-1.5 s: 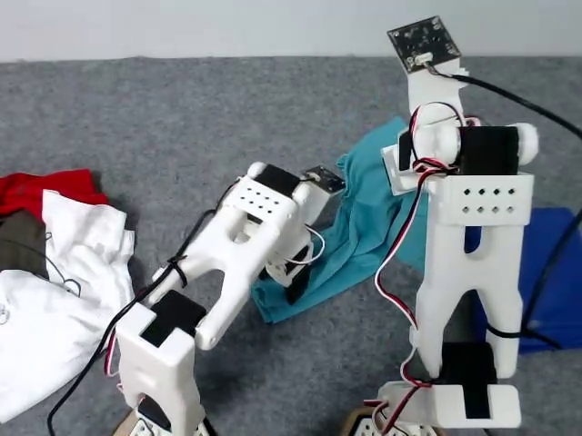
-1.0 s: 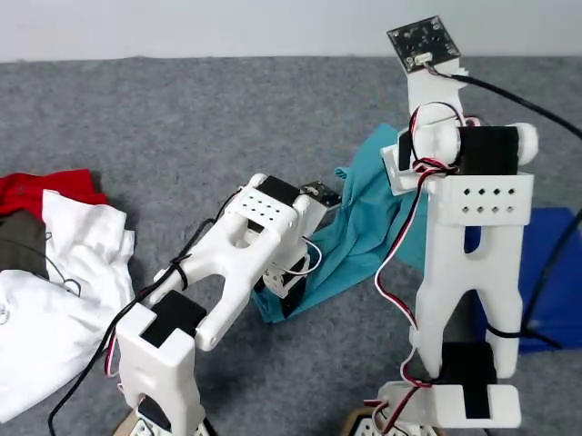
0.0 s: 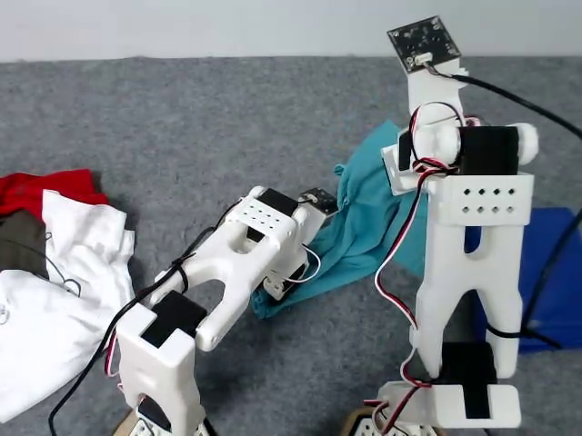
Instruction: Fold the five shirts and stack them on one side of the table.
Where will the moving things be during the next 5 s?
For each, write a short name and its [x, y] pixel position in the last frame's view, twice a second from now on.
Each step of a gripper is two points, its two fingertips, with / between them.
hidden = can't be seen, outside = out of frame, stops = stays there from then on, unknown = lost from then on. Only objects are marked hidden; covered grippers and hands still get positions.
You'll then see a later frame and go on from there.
teal T-shirt: [365, 228] [365, 227] [365, 227] [366, 226] [366, 227] [360, 227] [344, 227] [326, 230] [305, 234] [284, 238] [283, 239]
left gripper: [276, 302]/[264, 295] [275, 300]/[265, 294] [275, 297]/[266, 292] [275, 294]/[268, 291] [277, 294]/[270, 290] [265, 278]/[258, 274] [233, 239]/[226, 236] [213, 211]/[206, 209] [200, 191]/[194, 189] [188, 171]/[182, 169] [189, 178]/[183, 175]
right gripper: [401, 179]/[412, 177] [401, 179]/[412, 177] [401, 179]/[412, 177] [401, 179]/[412, 177] [401, 179]/[412, 177] [400, 181]/[413, 178] [397, 185]/[415, 181] [379, 205]/[400, 199] [352, 235]/[374, 227] [326, 265]/[347, 254] [329, 265]/[342, 259]

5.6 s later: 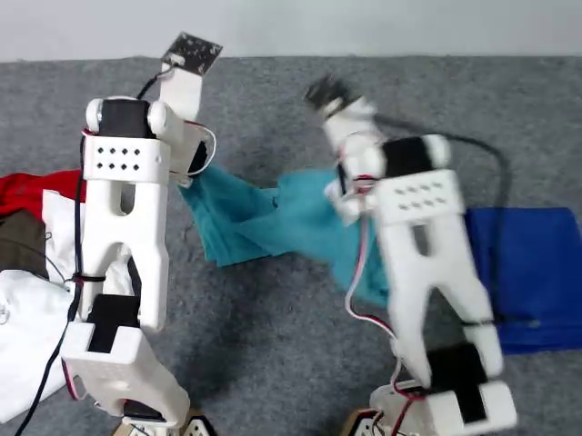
teal T-shirt: [296, 226] [311, 181] [311, 155] [305, 115] [299, 76] [298, 101] [299, 153] [307, 203] [306, 235] [303, 227] [303, 228]
left gripper: [189, 181]/[183, 178] [191, 170]/[184, 168] [182, 131]/[175, 129] [171, 70]/[164, 68] [159, 21]/[153, 20] [148, 47]/[141, 46] [138, 109]/[131, 107] [152, 200]/[144, 197] [166, 272]/[158, 268] [156, 270]/[149, 266] [150, 263]/[143, 260]
right gripper: [350, 209]/[359, 205] [421, 136]/[431, 134] [427, 101]/[438, 99] [421, 54]/[432, 52] [417, 8]/[427, 6] [413, 45]/[423, 43] [417, 136]/[428, 133] [426, 221]/[437, 218] [423, 271]/[433, 268] [431, 270]/[441, 266] [432, 265]/[442, 262]

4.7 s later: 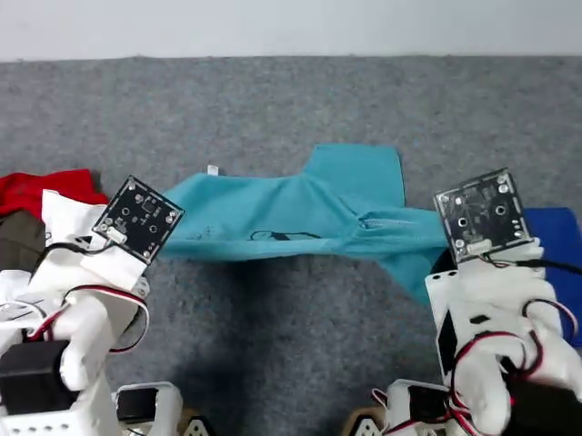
teal T-shirt: [304, 216] [302, 235] [293, 229] [293, 226] [293, 222] [294, 216] [290, 210] [282, 205] stops
left gripper: [149, 256]/[142, 253] [151, 268]/[144, 264] [157, 219]/[151, 215] [169, 199]/[163, 196] [173, 193]/[167, 190] [176, 182]/[170, 180] [169, 165]/[163, 162] [163, 153]/[156, 151] [169, 157]/[161, 155] [179, 163]/[164, 161] [163, 151]/[135, 150]
right gripper: [440, 262]/[449, 258] [427, 268]/[436, 265] [397, 202]/[405, 199] [380, 181]/[388, 178] [372, 171]/[380, 169] [368, 164]/[381, 161] [375, 154]/[395, 150] [383, 182]/[406, 178] [361, 210]/[384, 205] [329, 221]/[350, 214] [330, 224]/[341, 219]

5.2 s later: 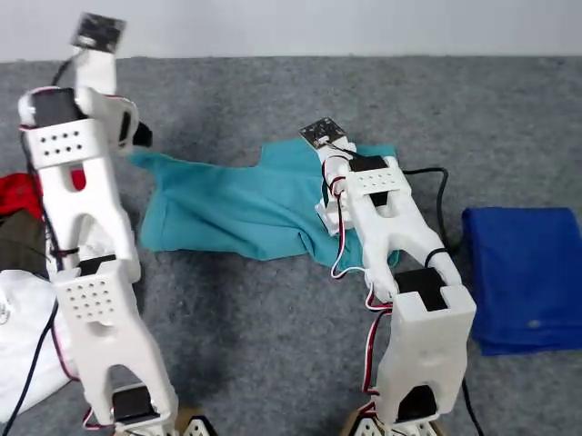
teal T-shirt: [277, 204] [279, 204] [283, 203] [285, 202] [284, 204] [282, 205] [279, 210] [279, 227] [279, 253] stops
left gripper: [150, 145]/[119, 145] [162, 155]/[134, 154] [183, 163]/[152, 161] [198, 183]/[164, 178] [189, 221]/[155, 213] [183, 244]/[150, 233] [170, 252]/[150, 244] [156, 262]/[146, 258] [148, 292]/[137, 288] [157, 290]/[134, 283] [158, 290]/[133, 282]
right gripper: [331, 223]/[339, 220] [347, 219]/[356, 216] [377, 219]/[385, 217] [392, 216]/[406, 213] [381, 240]/[404, 236] [371, 261]/[391, 256] [378, 266]/[390, 263] [390, 284]/[399, 281] [390, 322]/[402, 317] [389, 266]/[410, 259] [356, 219]/[379, 213]

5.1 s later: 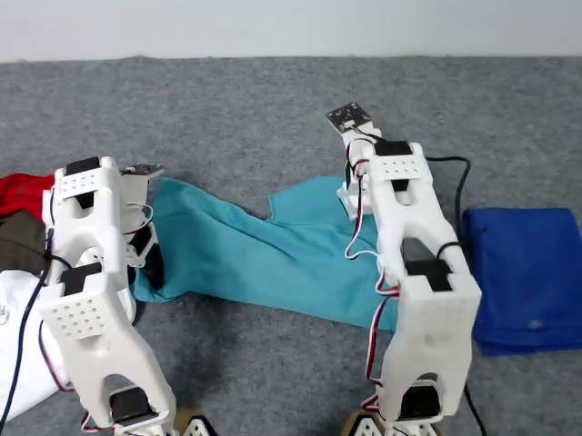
teal T-shirt: [281, 253] [281, 253] [290, 245] [291, 246] [290, 245] [290, 245] [292, 243] [292, 246] stops
left gripper: [158, 290]/[133, 282] [158, 290]/[133, 282] [159, 289]/[133, 282] [159, 289]/[133, 282] [159, 289]/[133, 282] [159, 289]/[133, 283] [159, 289]/[133, 283] [159, 280]/[132, 277] [165, 266]/[133, 263] [172, 253]/[135, 250] [183, 249]/[143, 245]
right gripper: [348, 211]/[371, 204] [350, 207]/[362, 203] [380, 199]/[389, 196] [383, 193]/[400, 189] [360, 177]/[381, 172] [365, 175]/[376, 172] [386, 169]/[396, 167] [399, 194]/[410, 191] [387, 235]/[399, 231] [375, 276]/[388, 272] [376, 293]/[392, 287]

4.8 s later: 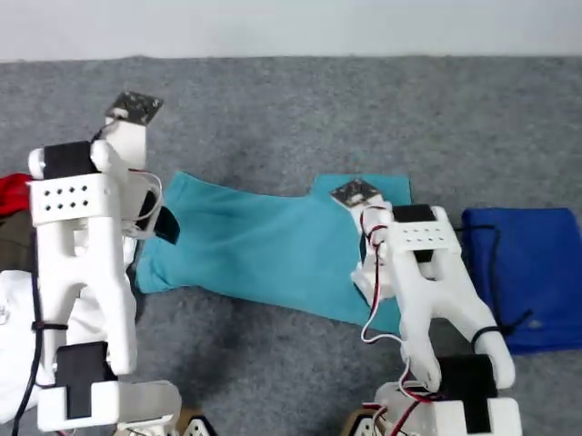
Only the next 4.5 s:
teal T-shirt: [287, 248] [295, 249] [301, 251] [301, 251] [301, 251] [301, 250] [301, 245] [297, 248] [293, 251] [290, 254]
left gripper: [176, 244]/[135, 242] [194, 257]/[155, 249] [208, 265]/[170, 254] [202, 264]/[162, 253] [201, 267]/[161, 254] stops
right gripper: [367, 301]/[381, 296] [389, 281]/[408, 274] [407, 249]/[430, 240] [411, 197]/[427, 179] [411, 194]/[423, 181] [410, 189]/[418, 181] [405, 173]/[411, 168] [398, 208]/[405, 203] [391, 243]/[398, 239] [387, 277]/[395, 273]

